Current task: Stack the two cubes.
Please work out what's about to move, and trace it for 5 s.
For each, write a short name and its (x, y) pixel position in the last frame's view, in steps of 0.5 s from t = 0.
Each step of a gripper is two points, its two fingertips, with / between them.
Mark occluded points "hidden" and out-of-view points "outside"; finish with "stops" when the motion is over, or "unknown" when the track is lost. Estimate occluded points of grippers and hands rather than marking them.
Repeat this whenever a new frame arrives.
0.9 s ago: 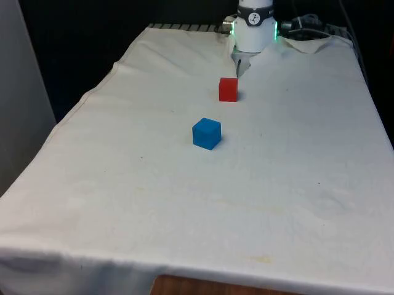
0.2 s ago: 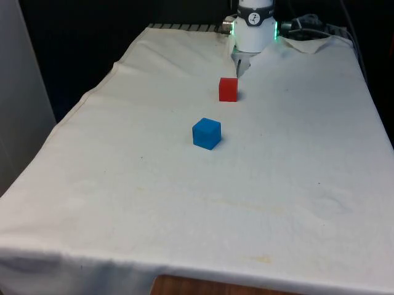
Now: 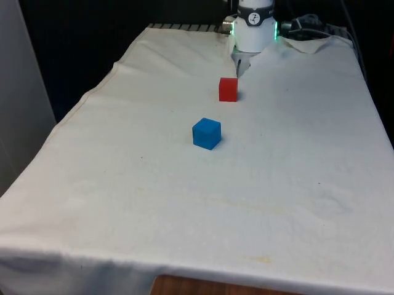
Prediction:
red cube: (228, 90) (228, 90) (228, 90) (228, 90) (228, 90) (228, 90) (228, 90) (228, 90) (227, 90) (223, 90) (220, 76)
black robot gripper: (231, 10)/(270, 11) (228, 15)/(269, 16) (224, 22)/(265, 23) (218, 33)/(257, 35) (212, 45)/(248, 46) (211, 60)/(246, 61) (210, 75)/(244, 76) (208, 85)/(241, 88) (211, 90)/(237, 92) (213, 90)/(234, 92) (209, 78)/(231, 79)

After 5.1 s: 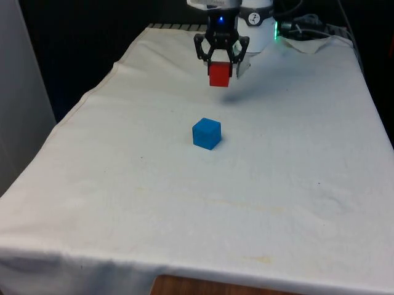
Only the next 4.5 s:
red cube: (220, 74) (217, 66) (214, 68) (210, 79) (205, 92) (201, 109) (201, 112) (202, 115) stops
black robot gripper: (209, 75)/(231, 77) (205, 66)/(228, 69) (202, 69)/(226, 71) (197, 80)/(223, 83) (192, 92)/(219, 96) (188, 108)/(214, 112) (188, 112)/(215, 116) (189, 114)/(215, 118) (191, 115)/(217, 119) (187, 113)/(222, 117)

